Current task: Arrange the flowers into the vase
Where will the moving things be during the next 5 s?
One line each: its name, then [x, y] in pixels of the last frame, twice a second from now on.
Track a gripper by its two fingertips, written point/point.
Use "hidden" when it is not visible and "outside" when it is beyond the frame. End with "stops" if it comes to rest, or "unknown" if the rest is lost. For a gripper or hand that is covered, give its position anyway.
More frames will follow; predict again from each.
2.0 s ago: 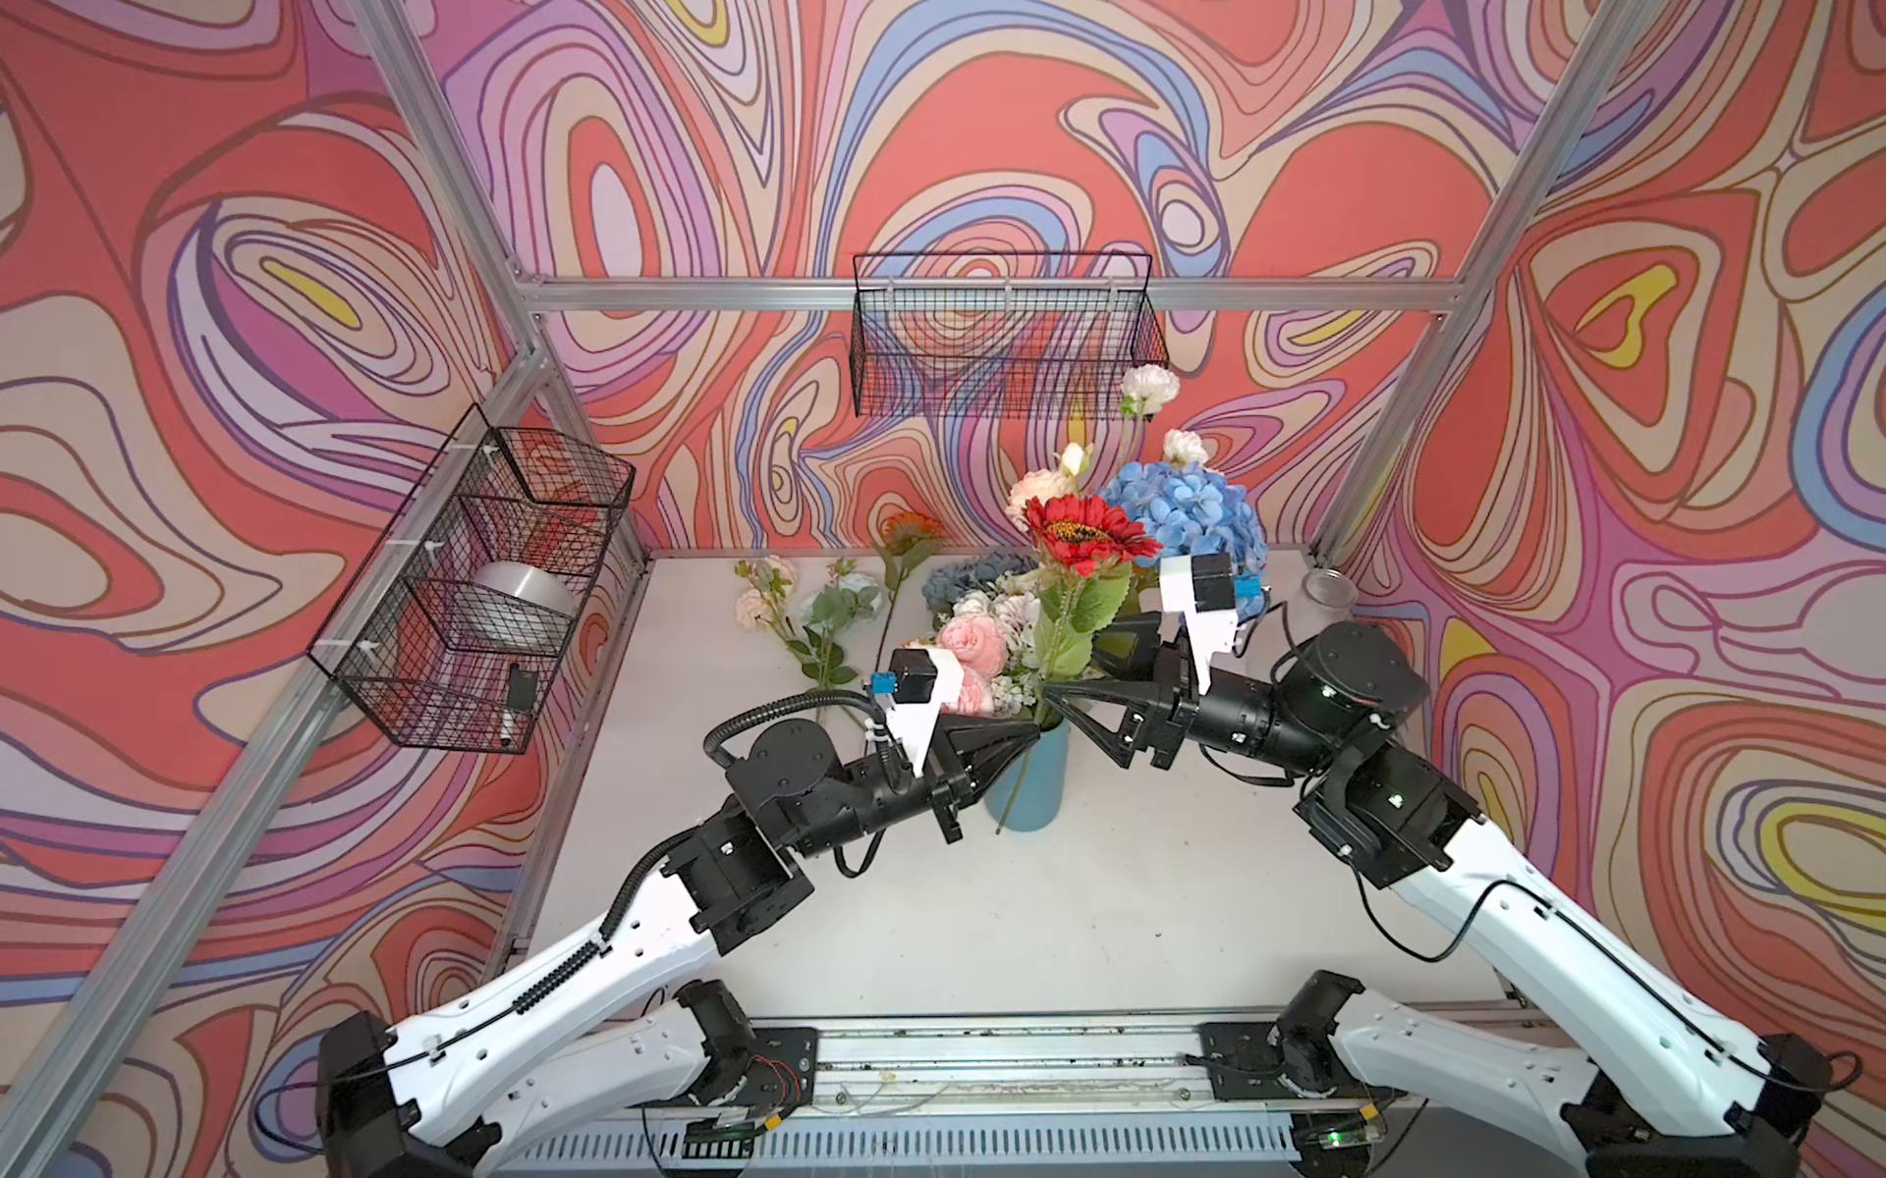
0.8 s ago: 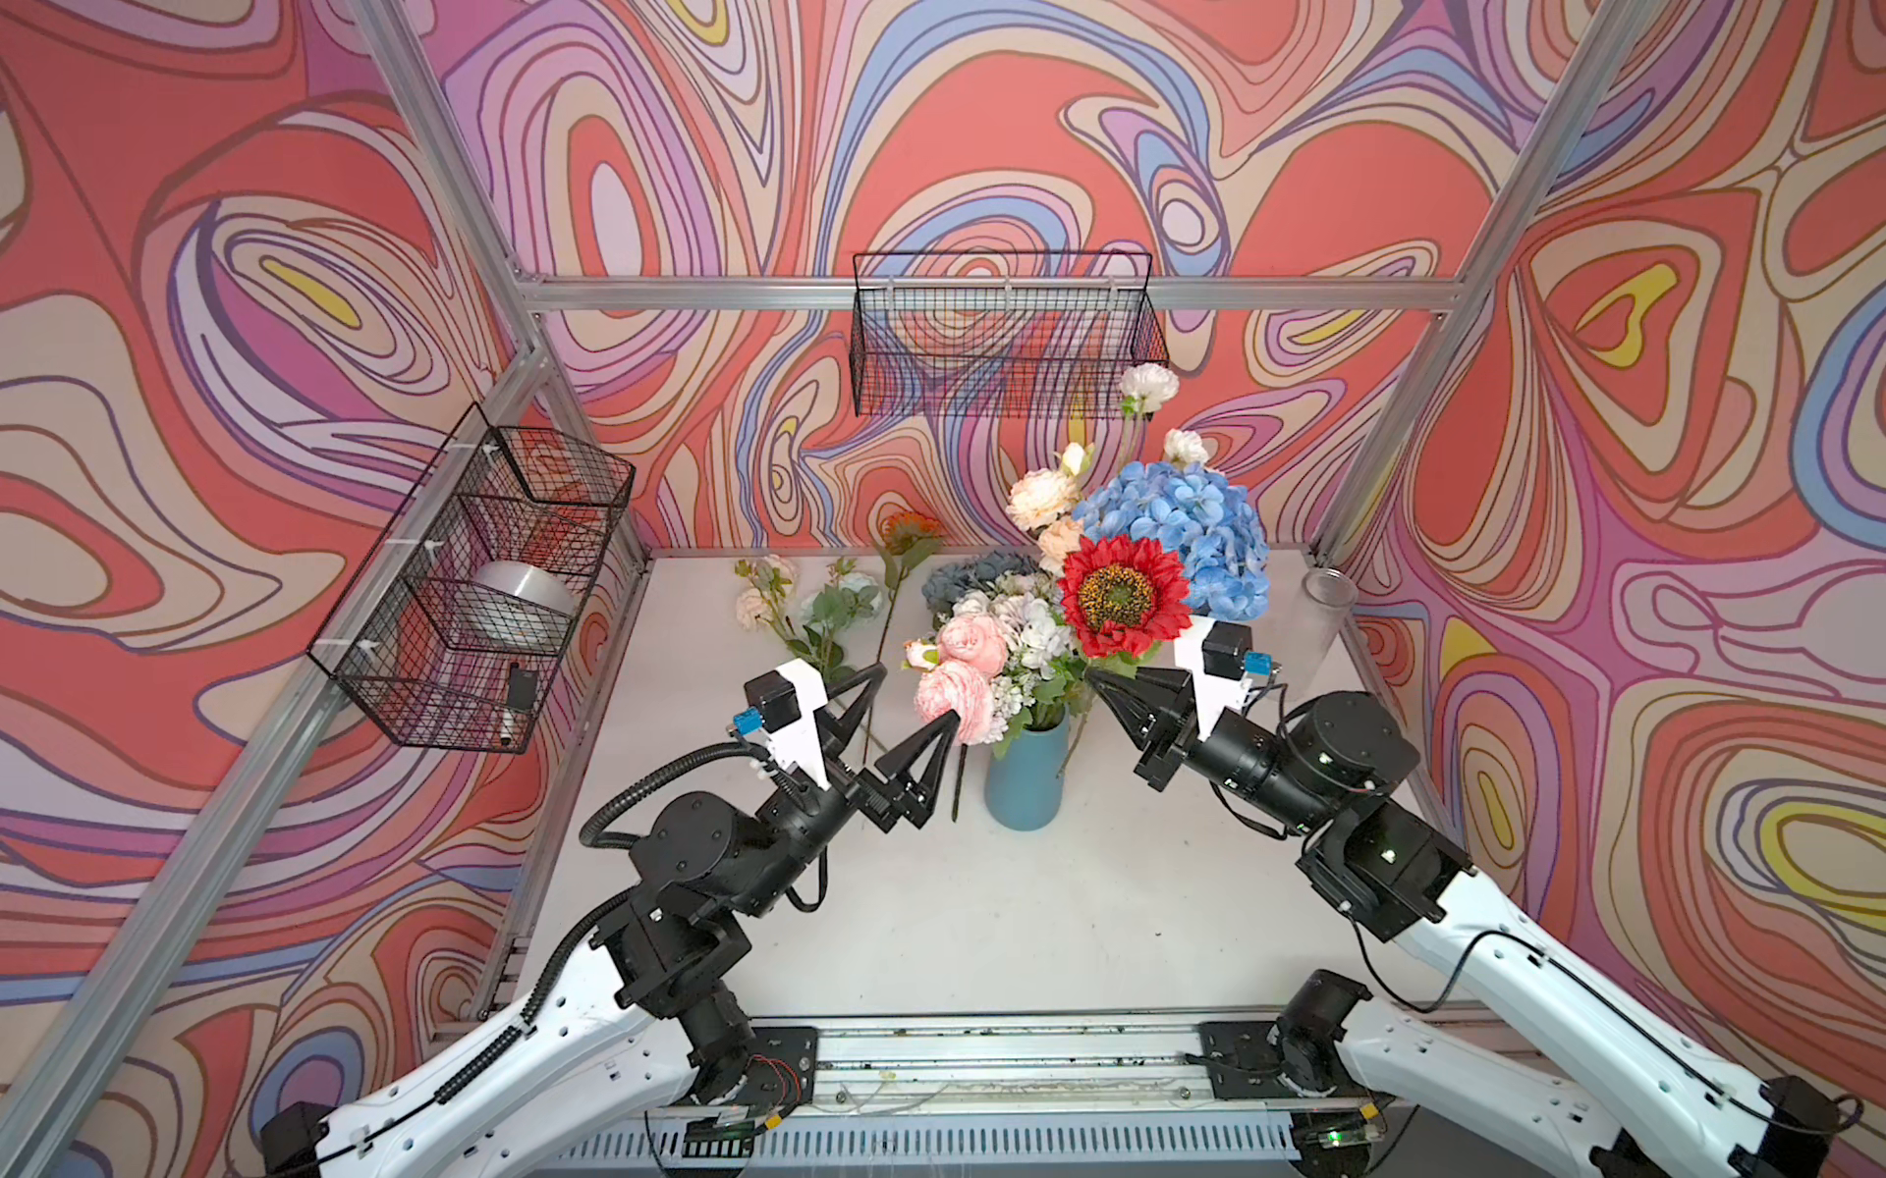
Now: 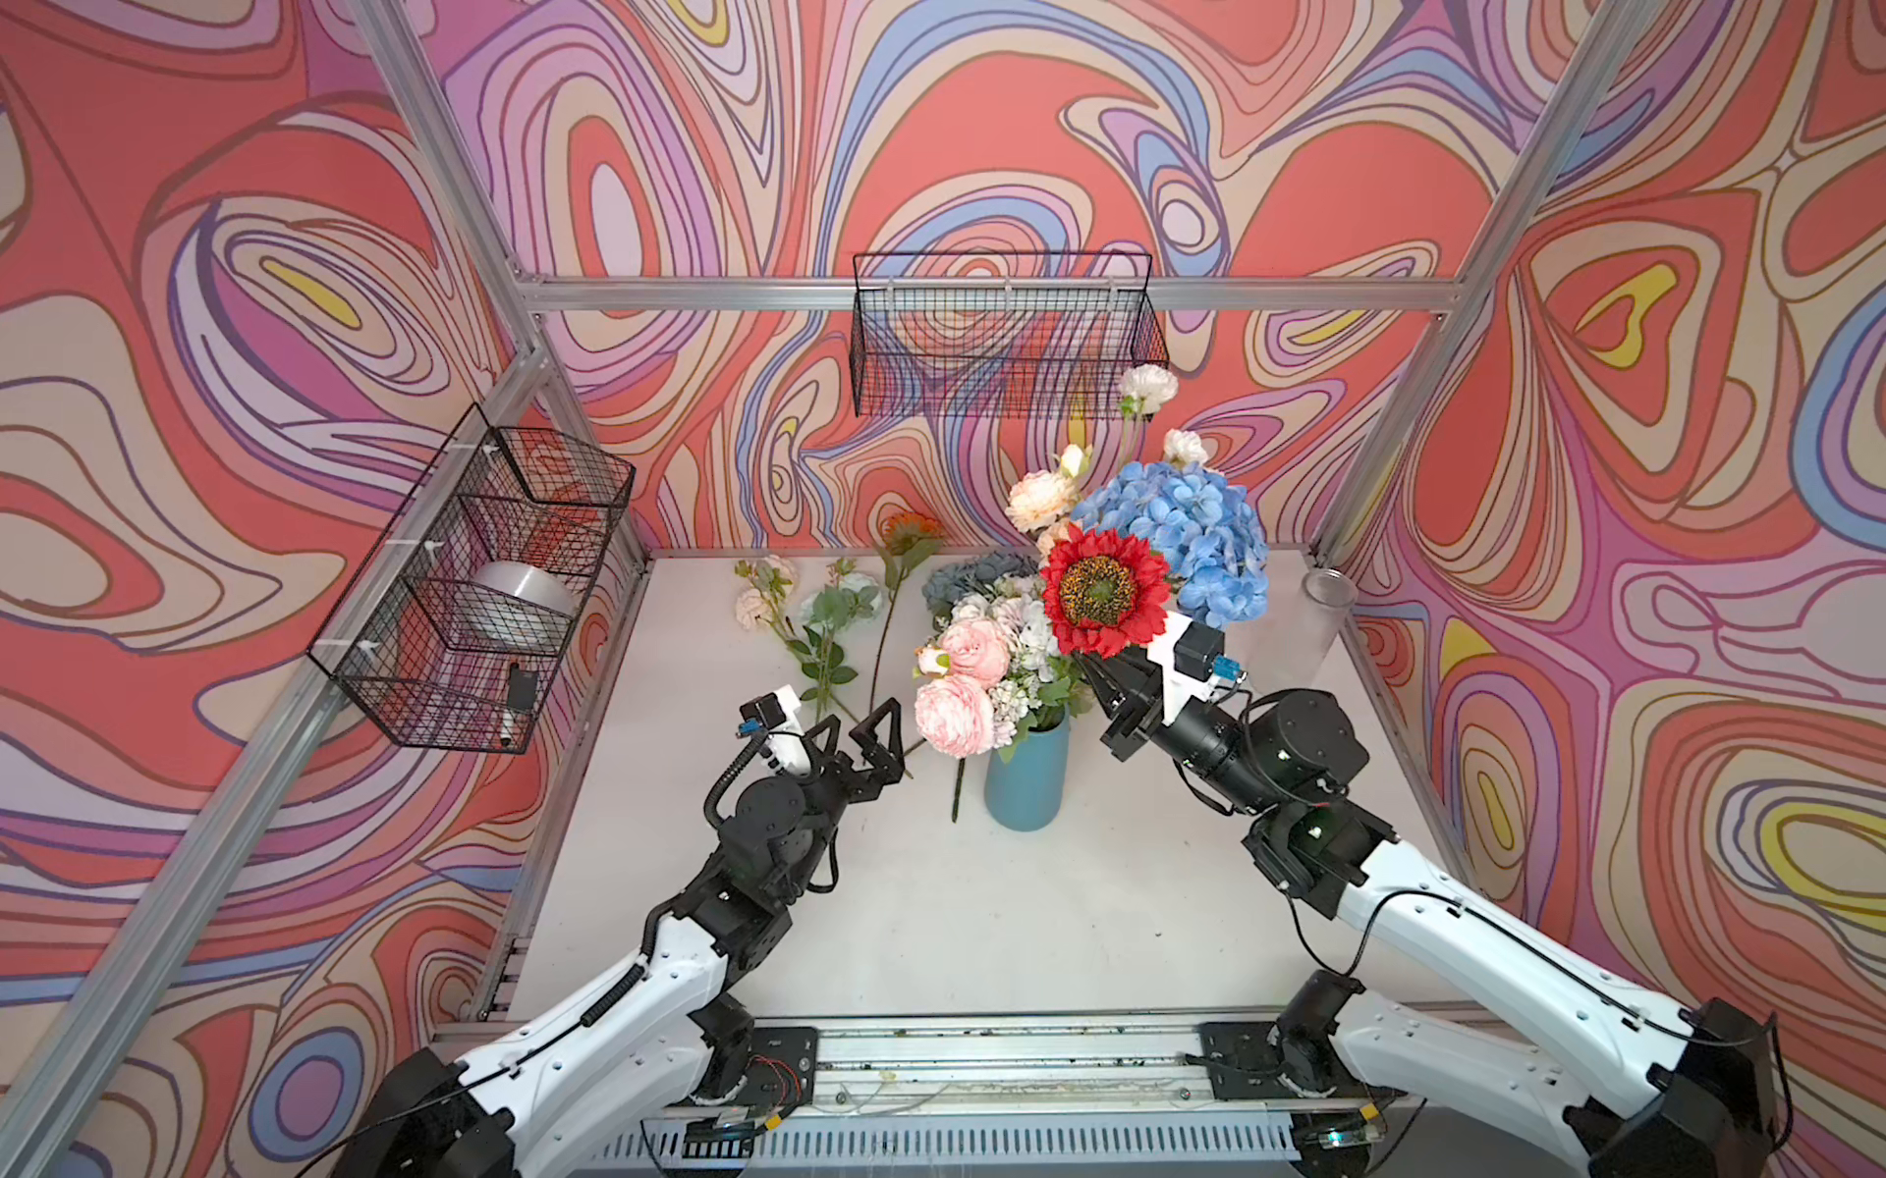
red flower: [1099, 616] [1094, 660] [1098, 669] [1099, 676] [1097, 686] [1094, 697] [1093, 703] [1089, 709] [1092, 717] [1157, 712] [1180, 634]
teal vase: [1025, 769] [1025, 769] [1025, 769] [1025, 769] [1025, 769] [1025, 769] [1025, 769] [1025, 769] [1028, 769] [1113, 766] [1156, 709]
robot's left gripper: [837, 717]/[893, 702] [853, 718]/[905, 703] [859, 719]/[910, 704] [864, 719]/[914, 703] [867, 719]/[918, 703] [889, 730]/[938, 714] [943, 716]/[984, 704] [955, 727]/[995, 714] [962, 718]/[1002, 706] [886, 701]/[933, 683] [819, 718]/[877, 695]
robot's right gripper: [1068, 640]/[1071, 636] [1059, 702]/[1061, 699] [1048, 719]/[1067, 696] [1070, 691]/[1080, 680] [1058, 709]/[1063, 703] [1051, 761]/[1103, 710] [1037, 775]/[1090, 733] [1008, 748]/[1060, 704] [1000, 732]/[1043, 694] [1070, 733]/[1122, 701] [1130, 659]/[1188, 644]

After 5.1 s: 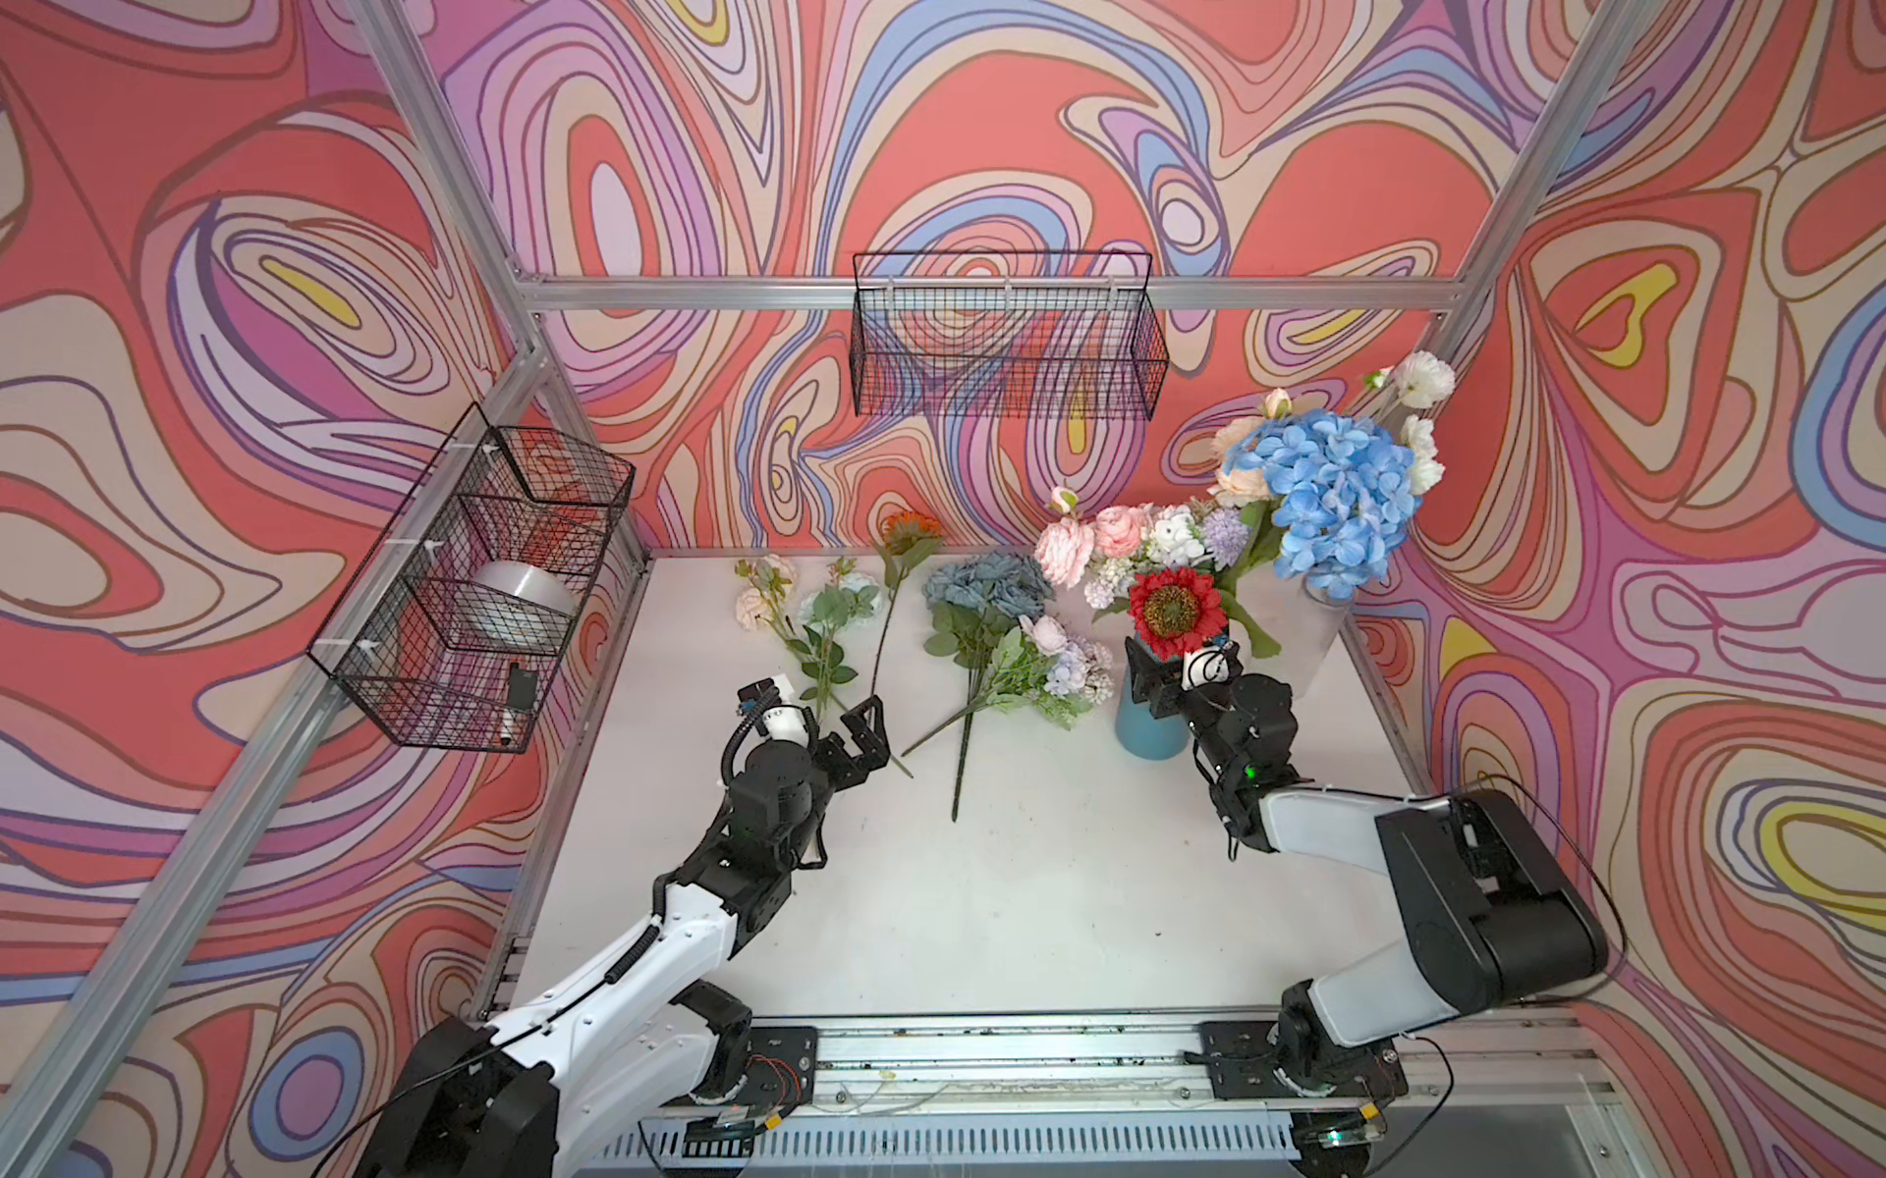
red flower: [1182, 616] [1182, 554] stops
teal vase: [1161, 695] [1164, 630] stops
clear glass vase: [1300, 633] [1300, 633] [1300, 633] [1300, 633] [1300, 633] [1300, 633] [1298, 631] [1294, 627] [1264, 665] [1182, 736] [1077, 773]
robot's left gripper: [816, 723]/[875, 700] [816, 741]/[875, 717] [826, 739]/[884, 716] [868, 686]/[923, 670] [938, 656]/[985, 652] [931, 662]/[984, 665] [928, 668]/[982, 669] [925, 669]/[978, 666] [915, 671]/[967, 665] [868, 674]/[915, 656] [867, 697]/[906, 683]
robot's right gripper: [1130, 640]/[1187, 626] [1139, 576]/[1196, 567] [1144, 574]/[1203, 566] [1164, 611]/[1234, 606] [1210, 638]/[1283, 651] [1271, 637]/[1344, 658] [1294, 583]/[1366, 601] [1305, 562]/[1350, 572] [1260, 603]/[1311, 609] [1155, 665]/[1206, 658] [1010, 727]/[1053, 699]

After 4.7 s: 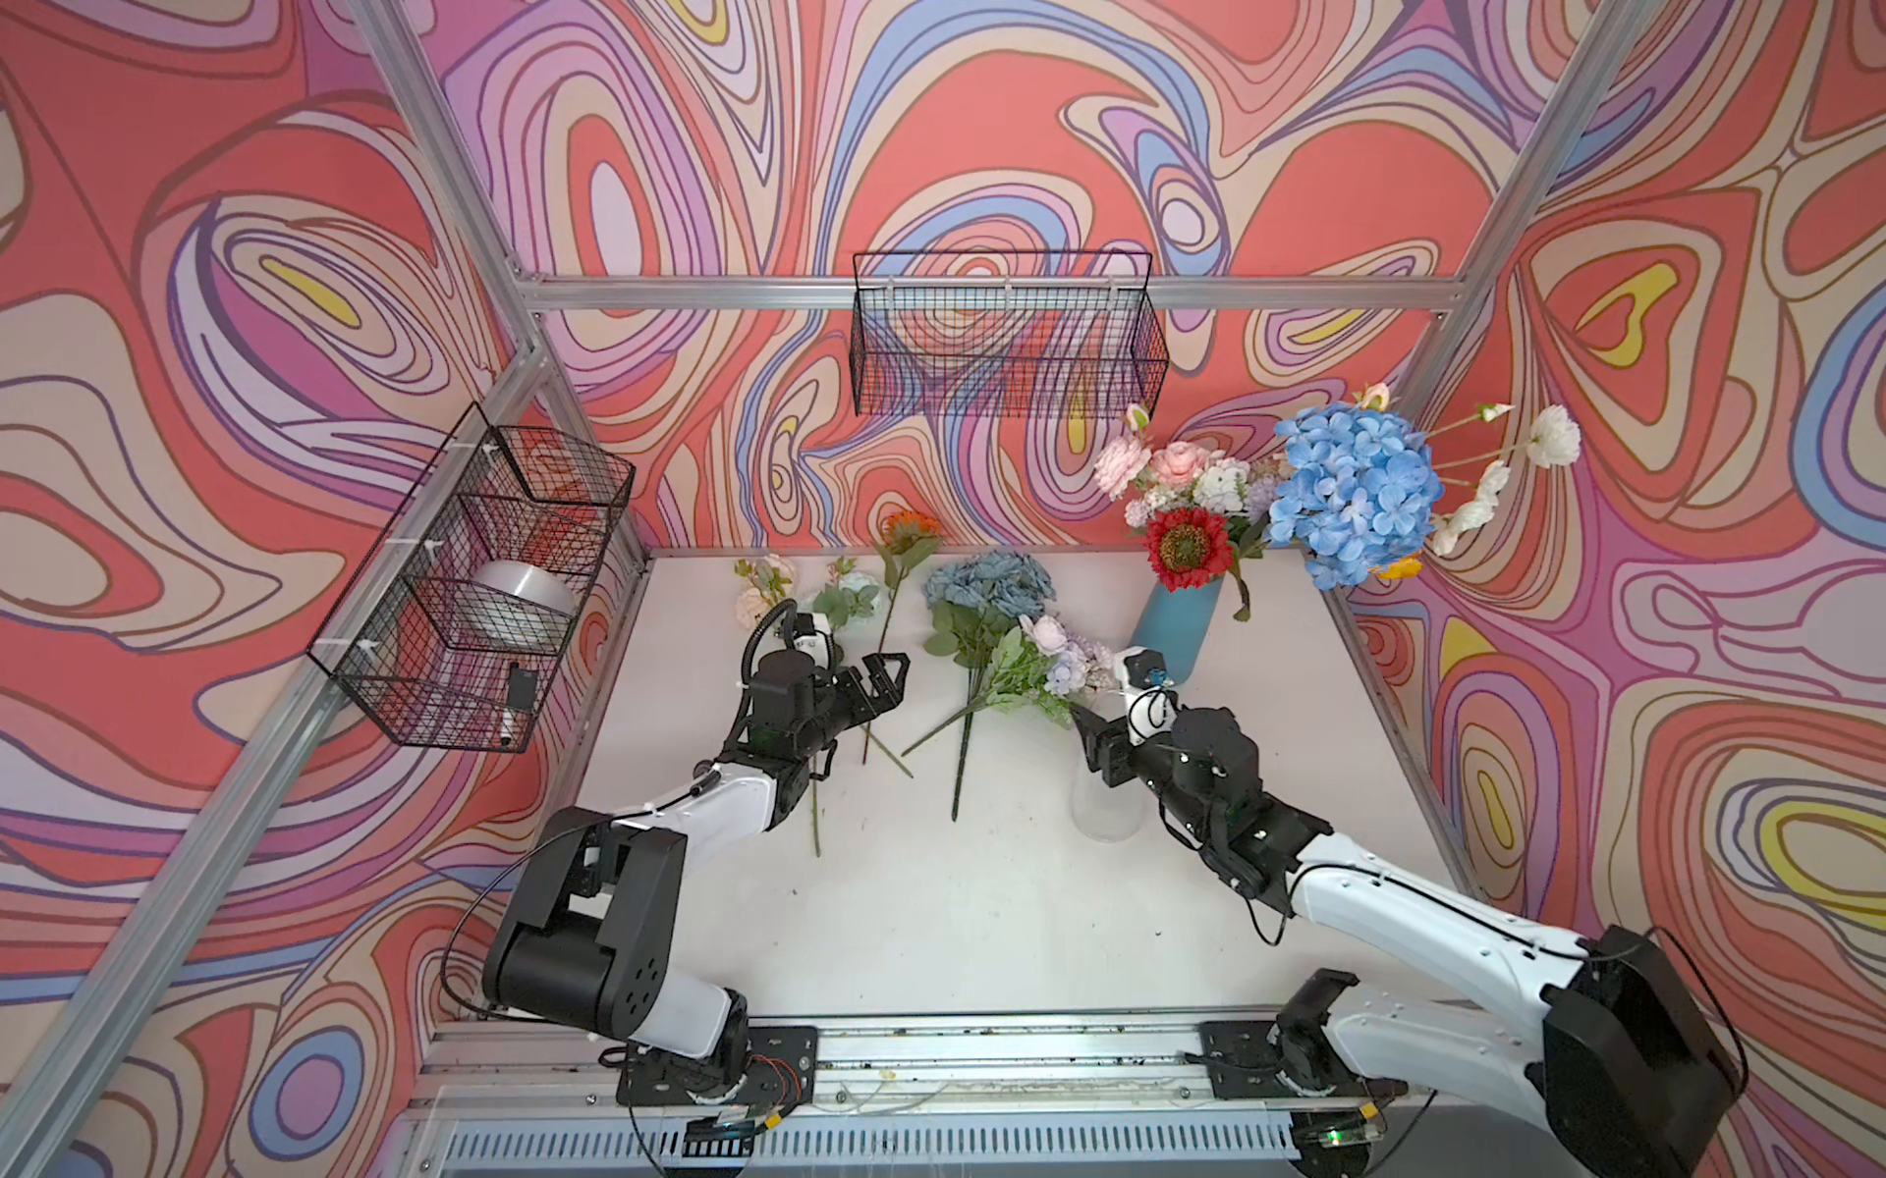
clear glass vase: [1114, 772] [1052, 775] stops
pink, lilac and white bouquet: [1040, 674] [1040, 674] [1040, 674] [1037, 673] [1029, 667] [1003, 640] [977, 602] [964, 577] [1005, 558] [1043, 527] [1102, 512]
robot's left gripper: [860, 680]/[906, 660] [882, 697]/[923, 692] [894, 708]/[939, 715] [910, 726]/[951, 739] [925, 727]/[952, 738] [949, 748]/[952, 749] [951, 698]/[955, 699] [949, 719]/[952, 719] [988, 702]/[992, 703] [945, 669]/[1011, 679] [916, 702]/[977, 688]
robot's right gripper: [1075, 704]/[1122, 686] [1004, 723]/[1047, 695] [1010, 714]/[1077, 676] [1025, 663]/[1099, 636] [1055, 640]/[1131, 630] [1074, 628]/[1153, 629] [1046, 586]/[1104, 587] [977, 619]/[1011, 626] [970, 651]/[975, 652] [999, 632]/[1003, 632] [1062, 610]/[1067, 609]

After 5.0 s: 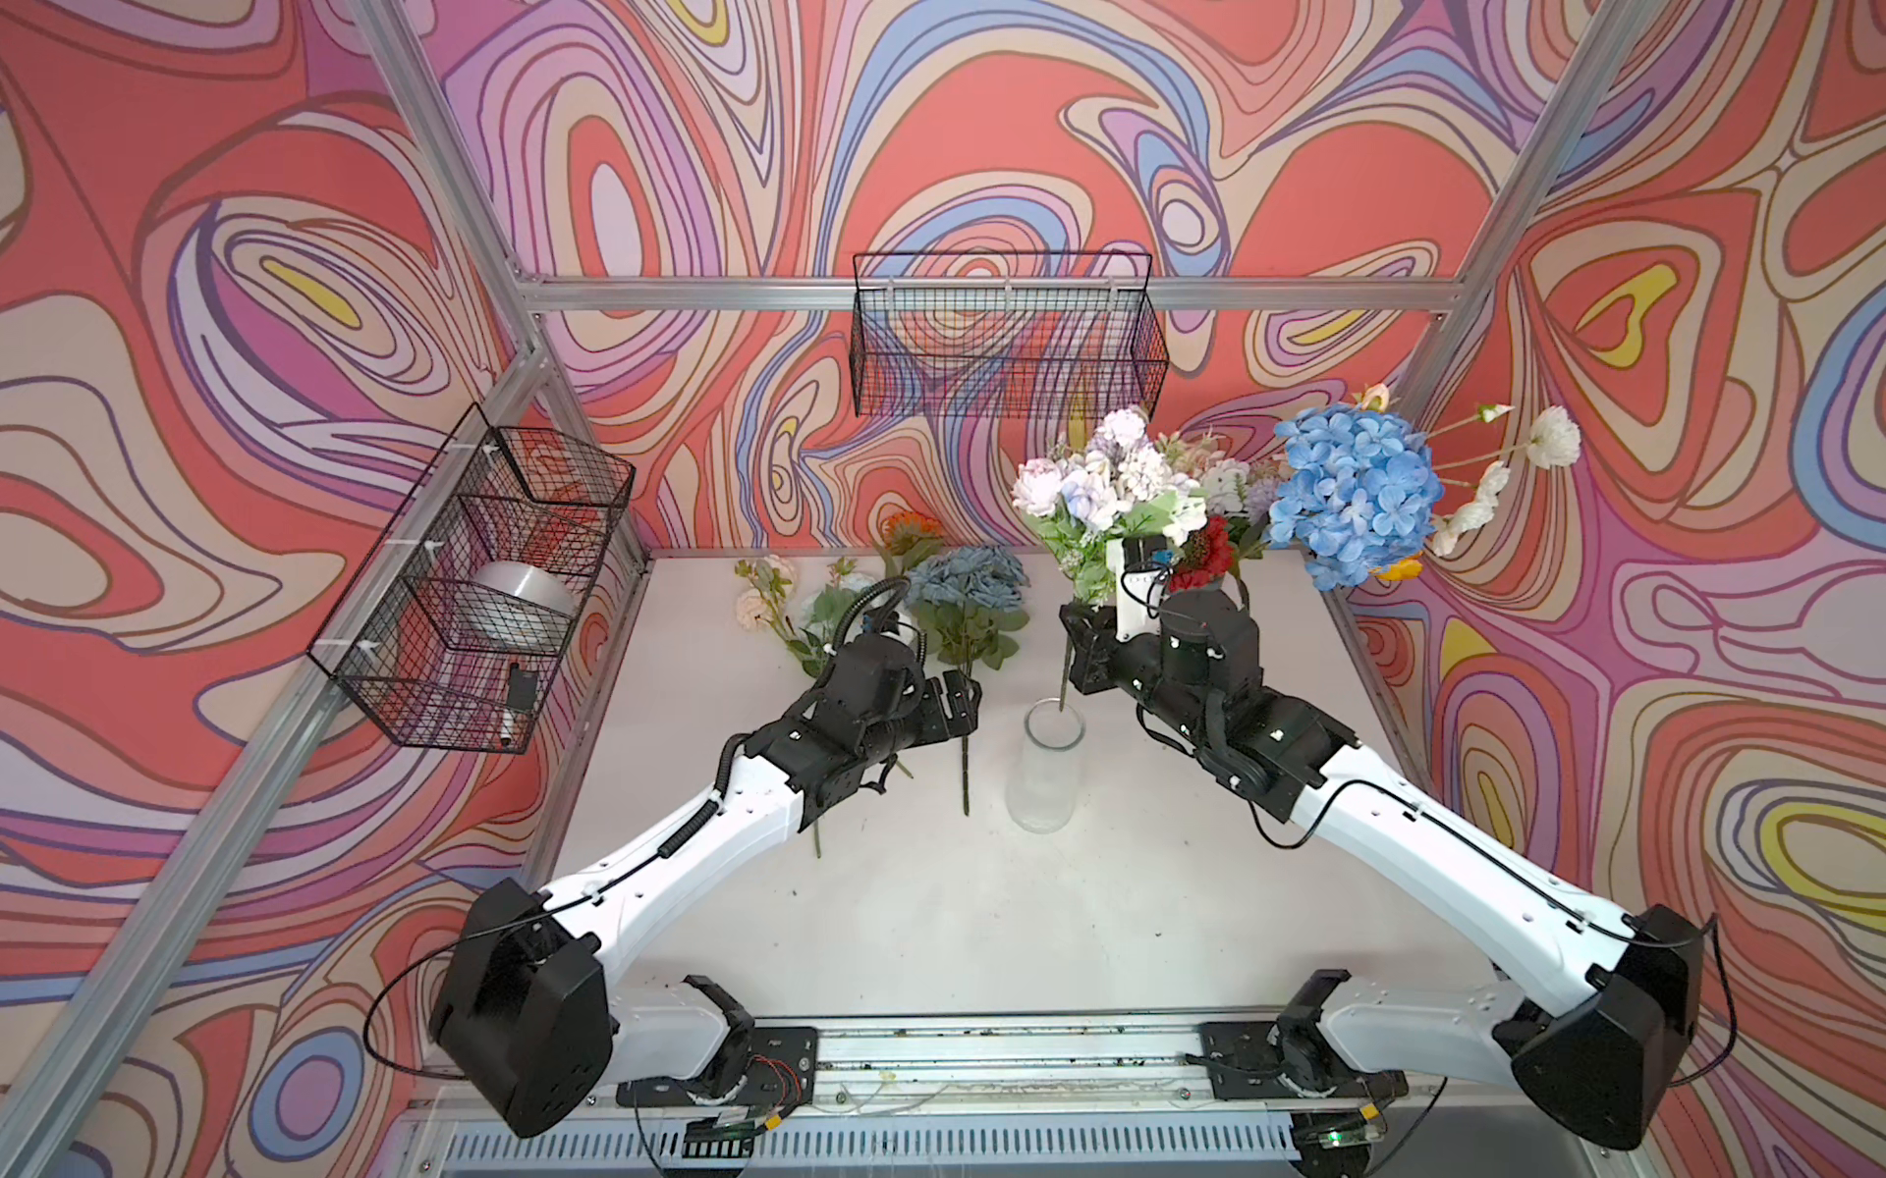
pink, lilac and white bouquet: [1102, 512] [1087, 586] [1090, 602] [1095, 605] [1110, 610] [1118, 622] [1094, 623] stops
dusty blue rose bouquet: [967, 624] [967, 624] [967, 624] [967, 624] [967, 624] [967, 624] [967, 624] [966, 624] [963, 627] [944, 616] [888, 562]
robot's left gripper: [916, 702]/[977, 688] [928, 704]/[987, 693] [938, 713]/[993, 708] [935, 709]/[989, 704] [929, 719]/[984, 715] [928, 731]/[983, 727] [944, 699]/[988, 696] [950, 671]/[985, 667] [970, 683]/[971, 683] [948, 677]/[951, 677] [906, 653]/[909, 653]
robot's right gripper: [1062, 610]/[1067, 610] [1053, 675]/[1060, 673] [1058, 691]/[1072, 687] [1051, 694]/[1084, 686] [1055, 680]/[1070, 676] [1063, 702]/[1082, 696] [1056, 705]/[1087, 695] [1053, 706]/[1087, 698] [1052, 707]/[1086, 699] [1045, 699]/[1079, 693] [1057, 682]/[1090, 683]

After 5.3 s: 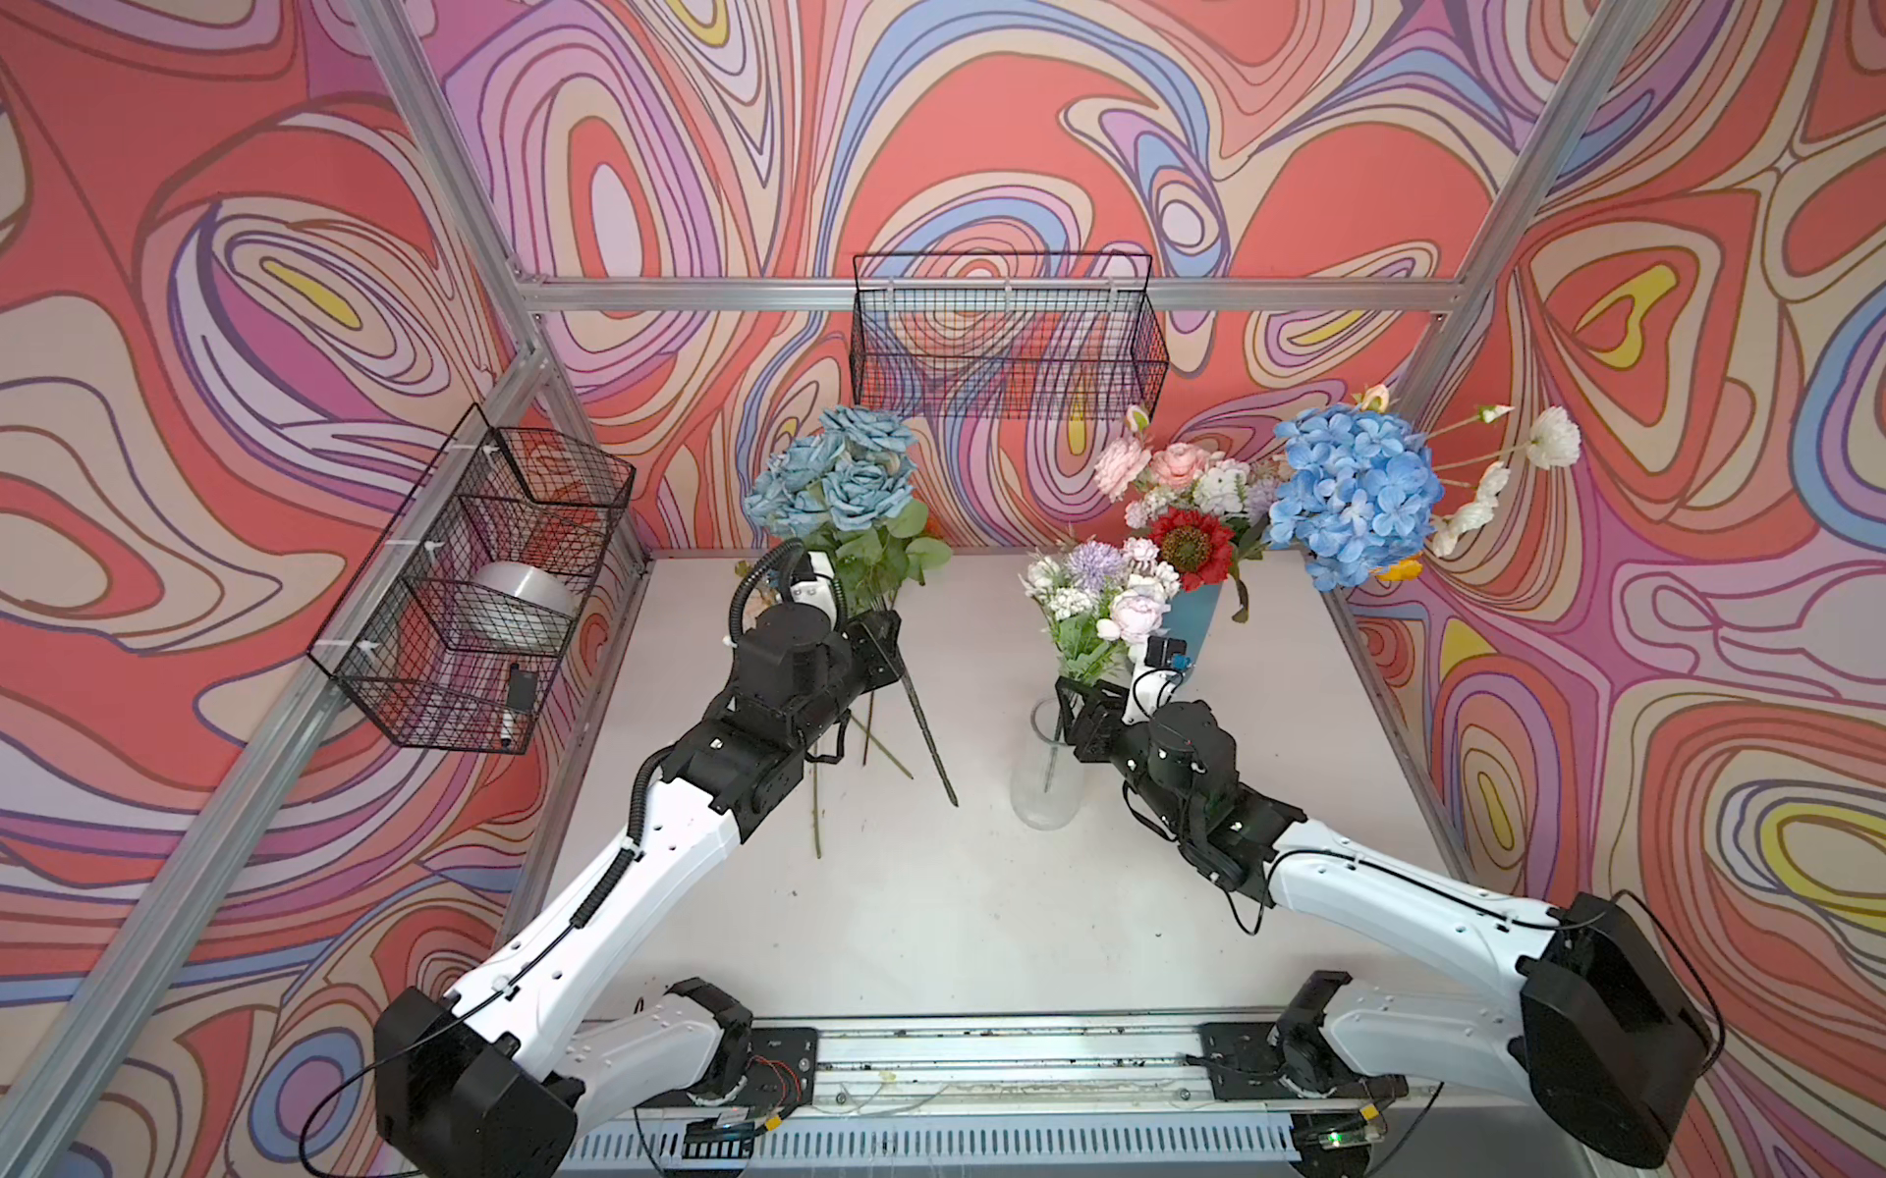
pink, lilac and white bouquet: [1096, 616] [1101, 614] [1107, 613] [1116, 619] [1121, 629] [1114, 644] [1107, 656] [1097, 648] [1088, 639] stops
dusty blue rose bouquet: [849, 524] [929, 495] [1012, 470] [1041, 522] [1045, 580] [1033, 623] [1022, 659] [1021, 650] [1020, 642] [1024, 627] [1035, 623]
robot's left gripper: [895, 617]/[897, 616] [986, 543]/[989, 543] [1037, 554]/[1040, 555] [1051, 640]/[1054, 641] [1036, 671]/[1052, 675] [1011, 706]/[1042, 715] [974, 721]/[1009, 729] [946, 673]/[992, 681] [955, 659]/[1002, 670] [894, 638]/[945, 643] [806, 665]/[852, 654]
robot's right gripper: [1060, 680]/[1092, 683] [1067, 676]/[1098, 681] [1071, 678]/[1103, 682] [1073, 688]/[1106, 692] [1072, 695]/[1104, 698] [1065, 704]/[1100, 703] [1061, 725]/[1099, 718] [1037, 738]/[1094, 720] [1018, 715]/[1076, 694] [1029, 693]/[1076, 679] [1046, 684]/[1069, 678]

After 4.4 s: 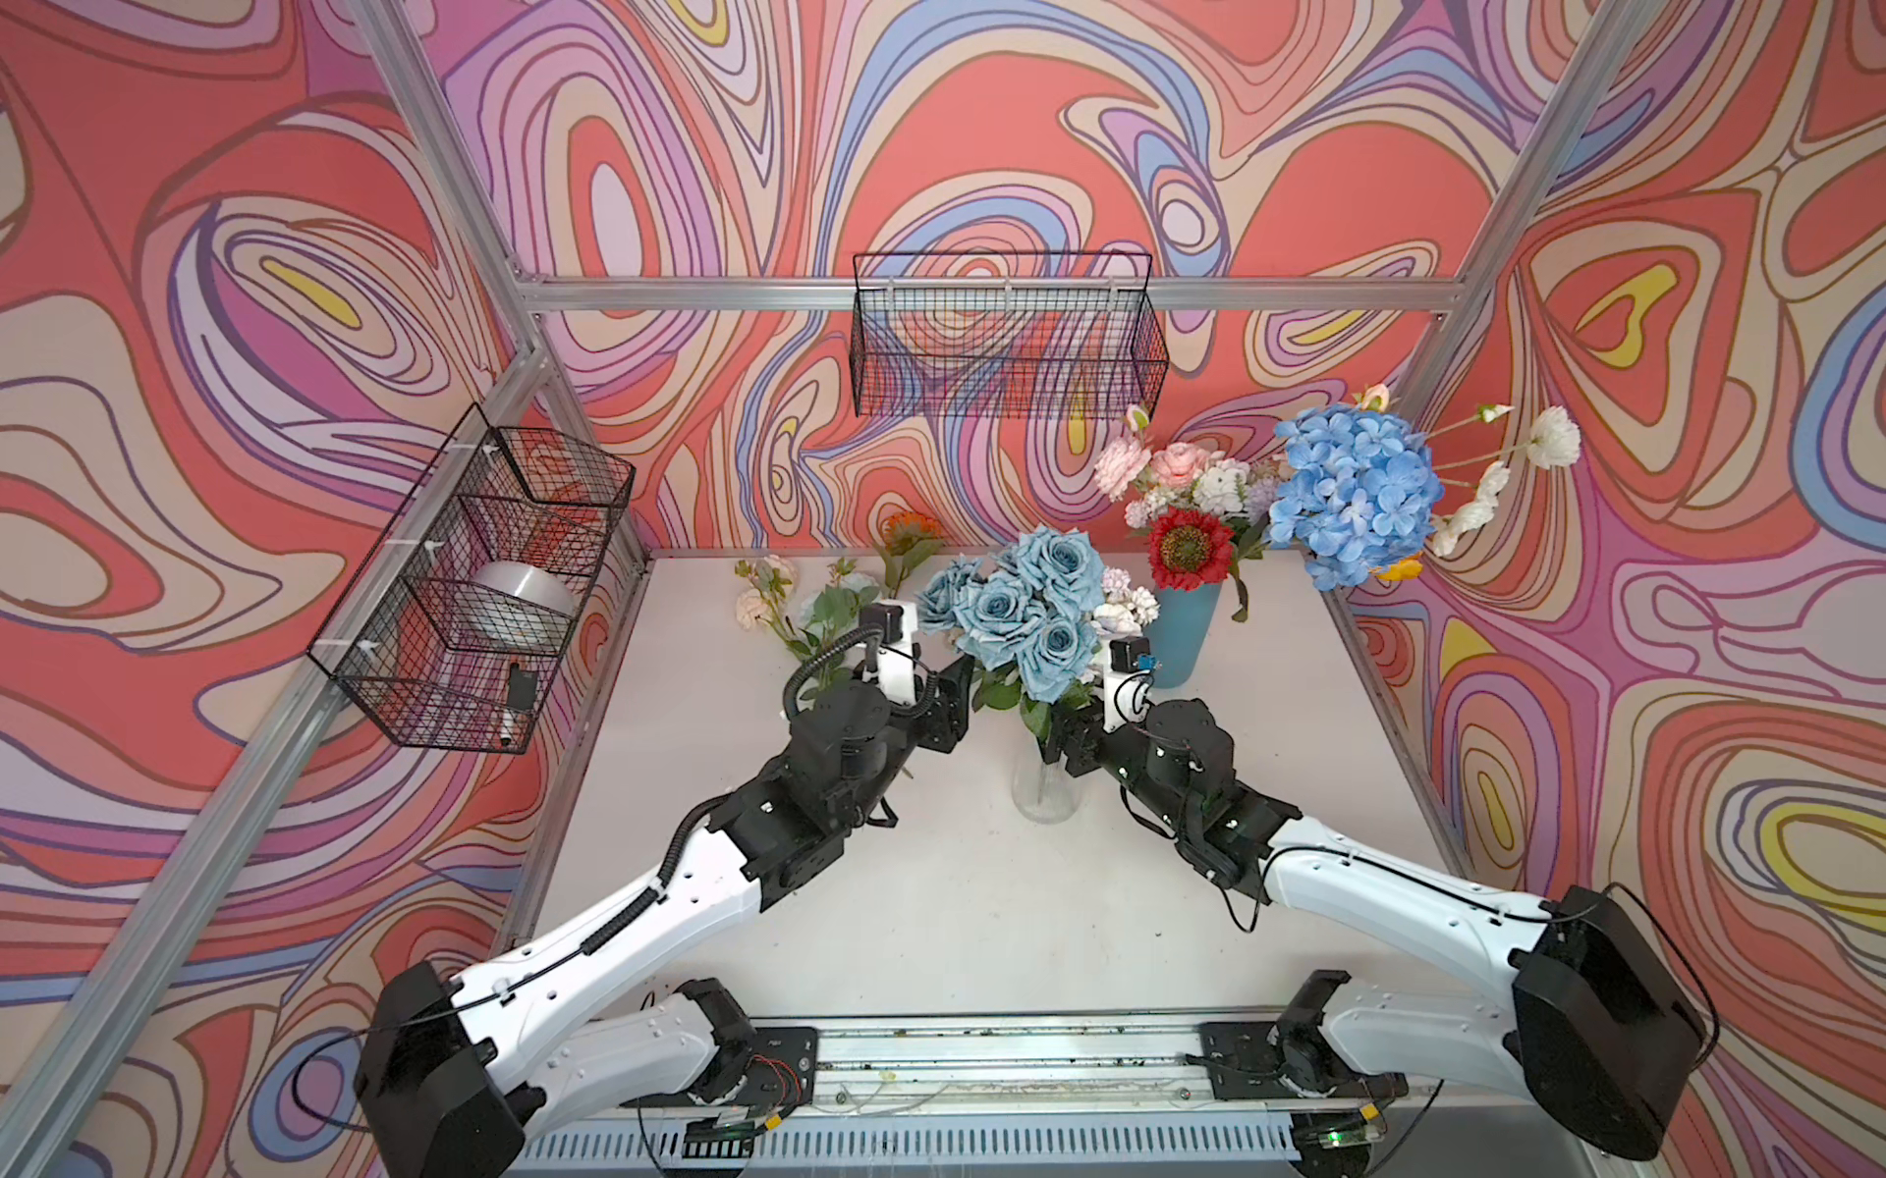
dusty blue rose bouquet: [1023, 627] [1034, 624] [1045, 620] [1058, 620] [1070, 622] [1072, 624] [1080, 626] [1079, 627] [1076, 627] [1075, 631] [1070, 648]
orange sunflower: [896, 589] [896, 589] [896, 589] [896, 589] [896, 590] [896, 591] [898, 614] [907, 662] [911, 680] stops
robot's left gripper: [920, 646]/[970, 656] [809, 657]/[858, 648] [842, 655]/[881, 646] [878, 614]/[914, 611] [879, 643]/[909, 641] [887, 637]/[892, 636] [883, 660]/[885, 660] [878, 720]/[879, 719] [895, 671]/[917, 666] [889, 695]/[911, 693] [905, 688]/[908, 688]
robot's right gripper: [1025, 696]/[1077, 681] [1043, 684]/[1068, 678] [1050, 683]/[1072, 678] [1070, 693]/[1091, 690] [1071, 693]/[1090, 691] [1072, 695]/[1090, 694] [1080, 696]/[1097, 696] [1078, 694]/[1094, 695] [1075, 695]/[1091, 696] [1078, 696]/[1094, 697] [1080, 713]/[1120, 710]

